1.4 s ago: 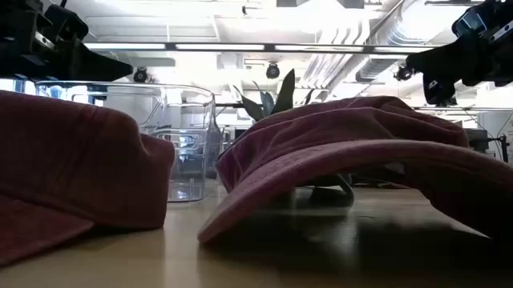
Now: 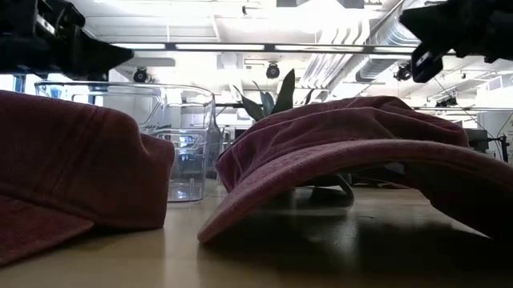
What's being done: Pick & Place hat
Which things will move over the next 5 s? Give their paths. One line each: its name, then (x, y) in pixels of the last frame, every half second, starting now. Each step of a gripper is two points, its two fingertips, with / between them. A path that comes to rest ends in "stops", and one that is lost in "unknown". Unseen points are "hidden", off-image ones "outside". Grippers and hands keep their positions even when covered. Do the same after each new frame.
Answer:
maroon baseball cap: (361, 160) (361, 161) (361, 162) (359, 161) (351, 150) (359, 84) (397, 92) (397, 95) (389, 96) (390, 105) (388, 110)
robot's left gripper: (132, 39)/(132, 39) (136, 33)/(136, 33) (139, 32)/(139, 32) (139, 35)/(139, 35) (139, 30)/(139, 30) outside outside outside outside outside outside
robot's right gripper: (399, 16)/(396, 20) (377, 30)/(355, 51) (369, 109)/(330, 97) (358, 154)/(328, 132) (349, 161)/(347, 159) outside outside outside outside outside outside

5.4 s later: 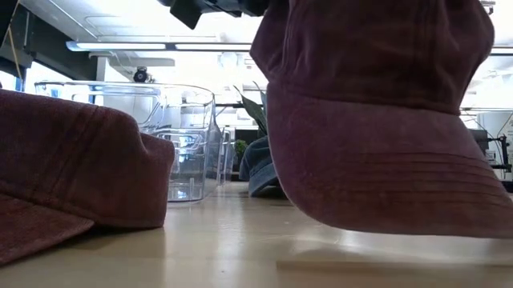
maroon baseball cap: (381, 110) (371, 106) (377, 83) (401, 96) (409, 99) (409, 95) (409, 102) (341, 30) (261, 12) (212, 42) (181, 54)
robot's right gripper: outside/(424, 26) outside outside outside outside outside outside outside outside outside outside

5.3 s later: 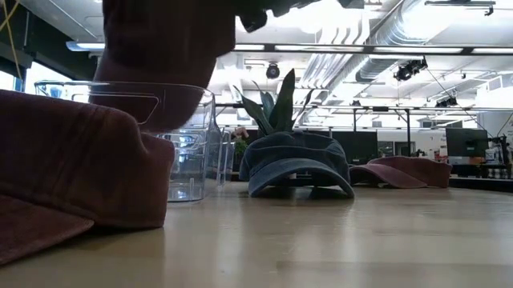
maroon baseball cap: (163, 58) (162, 68) (152, 70) (142, 72) (133, 74) (127, 74) (120, 74) stops
robot's left gripper: outside outside outside outside outside outside outside outside (202, 16)/(197, 9) outside outside
robot's right gripper: outside/(219, 4) outside outside outside outside outside outside outside/(302, 6) (392, 12)/(373, 24) outside (379, 46)/(367, 54)

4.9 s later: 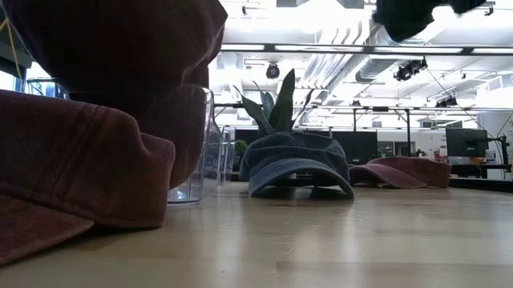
blue baseball cap: (296, 163) (296, 163) (296, 163) (295, 163) (293, 164) (294, 164) (295, 163) (295, 163) (296, 167) (298, 153) (318, 123)
robot's left gripper: outside (189, 5)/(189, 5) (215, 54)/(216, 54) (241, 41)/(241, 41) (253, 32)/(253, 32) (254, 32)/(254, 31) (265, 16)/(265, 15) outside (287, 19)/(287, 19) (287, 21)/(287, 21) outside
robot's right gripper: (391, 12)/(375, 24) (348, 121)/(348, 120) (326, 135)/(325, 136) (320, 155)/(319, 154) (325, 123)/(325, 123) (317, 157)/(316, 149) (313, 114)/(312, 114) (333, 99)/(331, 101) (324, 169)/(320, 163) (319, 137)/(318, 137) (338, 48)/(337, 49)

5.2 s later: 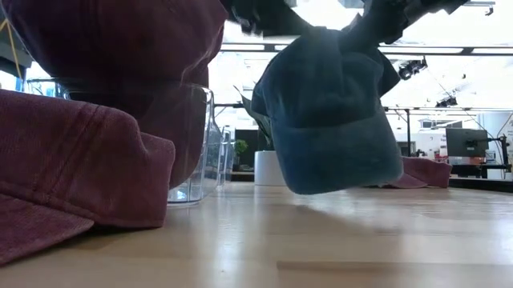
maroon baseball cap: (122, 74) (116, 75) (110, 76) (108, 76) stops
blue baseball cap: (329, 110) (331, 109) (333, 108) (340, 104) (350, 98) (345, 97) (332, 104) (343, 110) (343, 109) stops
robot's left gripper: (312, 19)/(317, 13) (324, 24)/(312, 6) (315, 5)/(314, 4) (316, 3)/(315, 2) outside (324, 17)/(319, 11) (318, 27)/(312, 24) (303, 44)/(291, 40) (295, 32)/(294, 32) (304, 29)/(303, 28) (313, 20)/(312, 19)
robot's right gripper: (336, 49)/(335, 50) (342, 52)/(341, 52) (368, 34)/(359, 42) (395, 49)/(357, 66) (438, 38)/(432, 40) (355, 58)/(354, 58) (372, 81)/(371, 81) (391, 80)/(391, 80) (415, 79)/(407, 82) (424, 67)/(388, 65) (403, 89)/(388, 86)

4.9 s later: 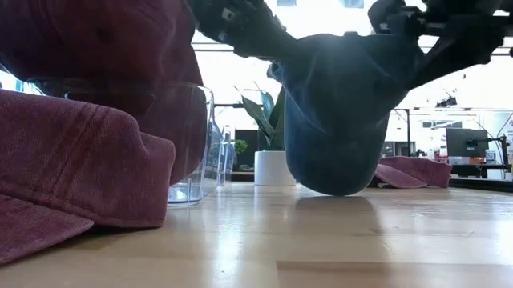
blue baseball cap: (341, 107) (342, 104) (340, 109) (345, 104) (341, 101) (339, 98) (336, 94) (333, 90) (287, 77) (242, 67) (204, 74)
robot's left gripper: (313, 27)/(312, 27) (317, 15)/(303, 5) (321, 60)/(300, 58) (318, 22)/(297, 15) (316, 29)/(314, 28) (321, 22)/(318, 21) (310, 28)/(301, 23) outside outside (201, 26)/(201, 26) (180, 29)/(180, 29)
robot's right gripper: (405, 89)/(382, 82) (398, 83)/(396, 83) (402, 87)/(401, 87) (425, 87)/(423, 87) (426, 58)/(408, 64) (415, 54)/(399, 62) (409, 57)/(407, 58) (384, 22)/(383, 23) outside (250, 12)/(250, 12) (218, 52)/(218, 52)

